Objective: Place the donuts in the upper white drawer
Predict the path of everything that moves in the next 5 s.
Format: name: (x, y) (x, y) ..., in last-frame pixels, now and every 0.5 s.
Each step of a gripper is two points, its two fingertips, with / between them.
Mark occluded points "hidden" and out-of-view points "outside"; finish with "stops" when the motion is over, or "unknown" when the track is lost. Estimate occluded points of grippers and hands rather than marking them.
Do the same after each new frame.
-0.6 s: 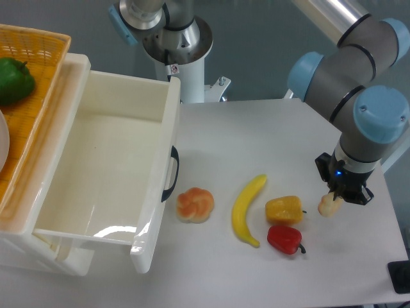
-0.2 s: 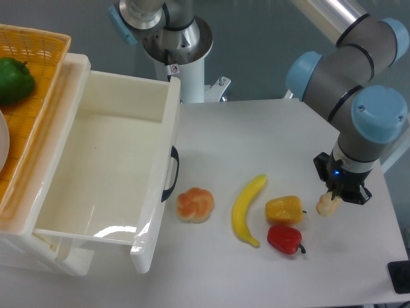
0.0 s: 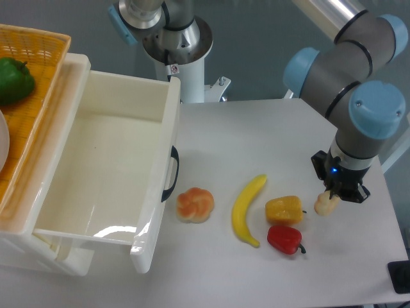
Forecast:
pale glazed twisted donut: (325, 203) (281, 191) (237, 178) (177, 170) (126, 162) (103, 151) (99, 142) (100, 145) (113, 159) (140, 187) (145, 191)
gripper: (332, 192)/(332, 192) (308, 172)/(308, 172) (252, 164)/(252, 164) (185, 157)/(185, 157) (122, 152)/(118, 149) (126, 161)/(101, 137) (131, 163)/(98, 132) (132, 165)/(99, 134) (141, 173)/(108, 143) (167, 179)/(131, 151) (178, 180)/(140, 154)

